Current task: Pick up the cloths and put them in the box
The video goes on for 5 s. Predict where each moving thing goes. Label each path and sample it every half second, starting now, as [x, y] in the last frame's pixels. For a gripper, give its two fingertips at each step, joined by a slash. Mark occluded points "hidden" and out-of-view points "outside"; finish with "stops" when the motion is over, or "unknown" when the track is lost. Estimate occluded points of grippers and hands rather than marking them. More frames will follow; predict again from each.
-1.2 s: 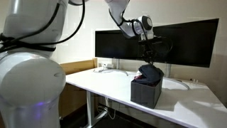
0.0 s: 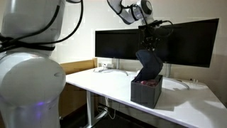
dark blue cloth: [149, 66] [152, 45] [158, 40] [154, 44] [150, 49] [146, 55] [144, 60] [146, 66] [147, 72] [146, 76] [145, 79]
gripper: [153, 55]/[152, 55] [155, 31]/[154, 31] [161, 24]/[160, 24] [158, 29]/[157, 29] [147, 41]/[146, 41] [144, 46]/[143, 46] [145, 49]/[144, 49] [146, 59]/[145, 59] [147, 66]/[146, 66] [147, 72]/[146, 72] [145, 76]/[144, 76]

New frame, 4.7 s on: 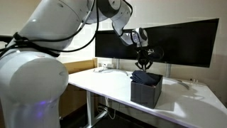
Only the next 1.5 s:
gripper: [145, 75]/[145, 75] [145, 76]/[143, 77] [148, 76]/[139, 76] [152, 64]/[139, 65]

